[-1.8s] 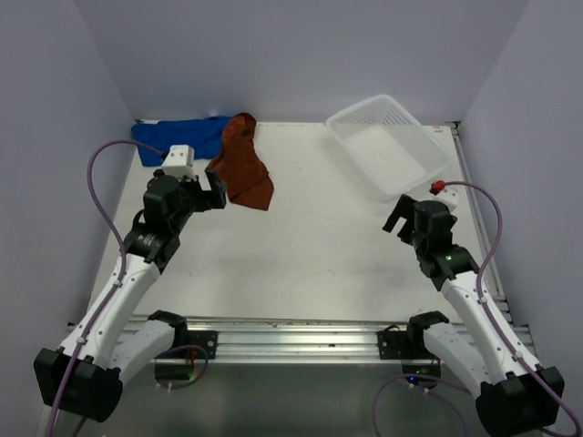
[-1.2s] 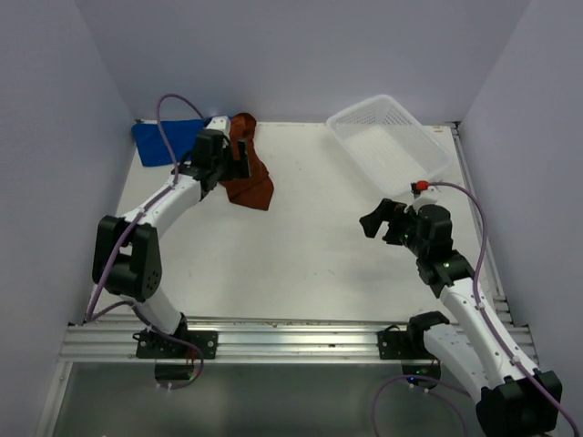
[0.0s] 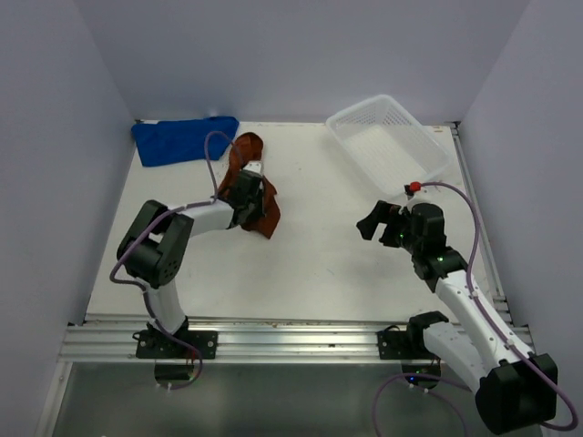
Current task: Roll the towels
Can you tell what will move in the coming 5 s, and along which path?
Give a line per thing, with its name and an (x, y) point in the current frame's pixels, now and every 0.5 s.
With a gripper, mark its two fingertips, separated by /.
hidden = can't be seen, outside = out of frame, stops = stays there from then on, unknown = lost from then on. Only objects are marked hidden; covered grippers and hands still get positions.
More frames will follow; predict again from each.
brown towel: (249, 189) (296, 238) (305, 248) (305, 248) (305, 246) (305, 246) (305, 247) (306, 246) (307, 244) (304, 245) (297, 249)
robot's left gripper: (261, 211)/(261, 211) (311, 274)/(332, 283) (274, 244)/(300, 248) (257, 251)/(283, 252) (254, 252)/(280, 252) (254, 259)/(277, 260) (259, 259)/(279, 260) (259, 259)/(279, 260) (264, 258)/(277, 259) (271, 257)/(271, 257) (262, 254)/(262, 254)
robot's right gripper: (358, 224)/(384, 228) (355, 235)/(378, 238) (351, 254)/(364, 256) (334, 260)/(343, 261) (329, 262)/(333, 263) (327, 257)/(337, 258) (331, 258)/(338, 258) (333, 257)/(333, 257) (336, 247)/(336, 247) (342, 250)/(343, 250) (338, 249)/(346, 249)

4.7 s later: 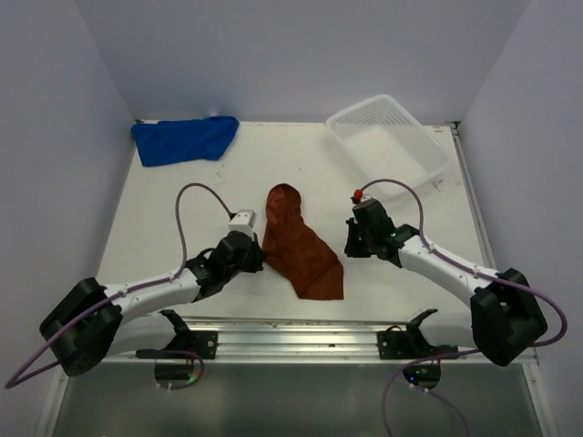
robot's left gripper: (264, 254)/(264, 254) (260, 259)/(260, 259) (260, 260)/(260, 260) (260, 260)/(260, 260) (250, 255)/(250, 255) (235, 266)/(239, 265) (236, 264)/(253, 261) (255, 272)/(267, 271) (262, 267)/(263, 267) (248, 230)/(248, 230) (277, 276)/(294, 286)
robot's right gripper: (346, 250)/(346, 250) (328, 250)/(338, 250) (325, 253)/(332, 254) (328, 256)/(328, 256) (344, 228)/(344, 228) (377, 219)/(377, 219) (372, 222)/(372, 222) (368, 220)/(368, 220) stops

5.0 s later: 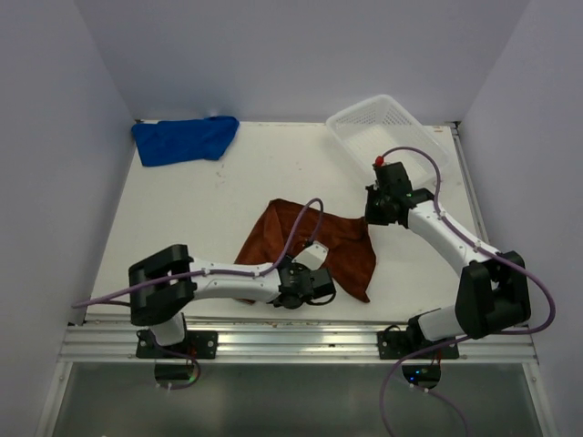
robot's left gripper: (277, 276)/(291, 285) (280, 274)/(302, 284) (267, 265)/(288, 273) (270, 270)/(284, 277) (265, 268)/(280, 275) (267, 271)/(275, 275) (269, 269)/(269, 269) (248, 248)/(248, 248) (284, 284)/(284, 284) (280, 281)/(299, 290) (260, 266)/(282, 268)

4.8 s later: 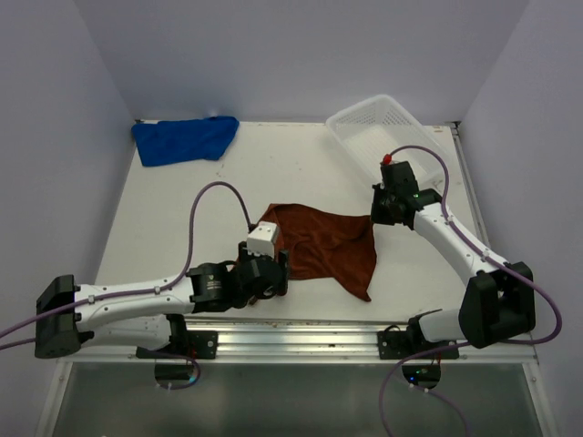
brown towel: (306, 250) (306, 250) (306, 250) (305, 247) (304, 244) (295, 222) (289, 213) (290, 226) (290, 238) (281, 225) (275, 214)
robot's left gripper: (266, 265)/(289, 270) (263, 276)/(278, 278) (266, 282)/(275, 282) (269, 280)/(270, 280) (250, 241)/(250, 241) (181, 176)/(181, 176) (149, 177)/(149, 177) (130, 187)/(130, 187) (149, 201)/(149, 201) (150, 186)/(150, 186) (155, 173)/(155, 173)
robot's right gripper: (373, 219)/(373, 219) (373, 219)/(373, 219) (373, 220)/(373, 220) (373, 220)/(373, 220) (374, 207)/(374, 207) (388, 176)/(388, 176) (411, 173)/(411, 173) (428, 192)/(428, 192) (412, 204)/(412, 204) (400, 180)/(400, 180) (388, 170)/(388, 170)

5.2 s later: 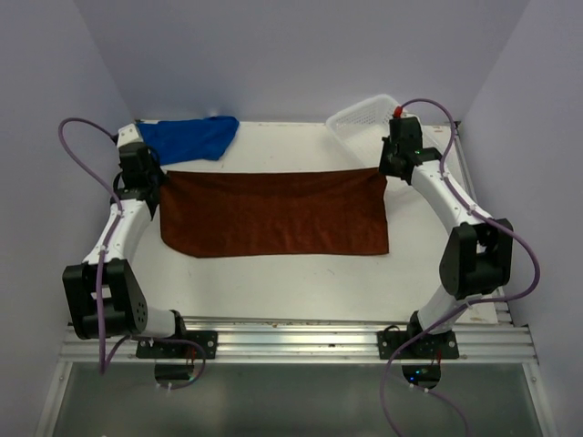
brown towel: (274, 213) (274, 218) (275, 222) (277, 227) (278, 231) stops
robot's left gripper: (154, 172)/(154, 172) (157, 179)/(157, 179) (159, 185)/(159, 185) (158, 198)/(158, 198) (160, 211)/(160, 211) (157, 215)/(157, 215) (157, 218)/(157, 218) (156, 216)/(156, 216) (142, 210)/(144, 209) (146, 212)/(148, 211) (171, 212)/(176, 209)
robot's right gripper: (387, 169)/(387, 169) (385, 178)/(385, 178) (389, 183)/(389, 183) (391, 199)/(391, 199) (392, 210)/(392, 210) (393, 218)/(393, 218) (394, 225)/(394, 225) (392, 232)/(392, 232) (391, 233)/(391, 233) (382, 233)/(398, 236) (385, 232)/(397, 235)

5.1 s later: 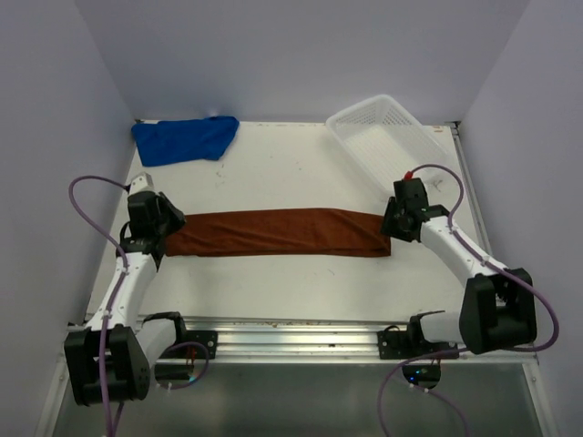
robot's left gripper: (177, 216)/(181, 213) (188, 228)/(189, 227) (190, 229)/(190, 228) (190, 229)/(190, 229) (189, 228)/(191, 227) (180, 200)/(197, 193) (182, 185)/(214, 182) (182, 195)/(215, 195) stops
robot's right gripper: (384, 231)/(395, 235) (382, 221)/(389, 223) (385, 220)/(386, 220) (388, 210)/(388, 211) (380, 207)/(394, 210) (382, 216)/(397, 221) (384, 238)/(400, 247) (382, 242)/(393, 250) (384, 242)/(395, 250) (384, 247)/(389, 251) (395, 252)/(395, 252)

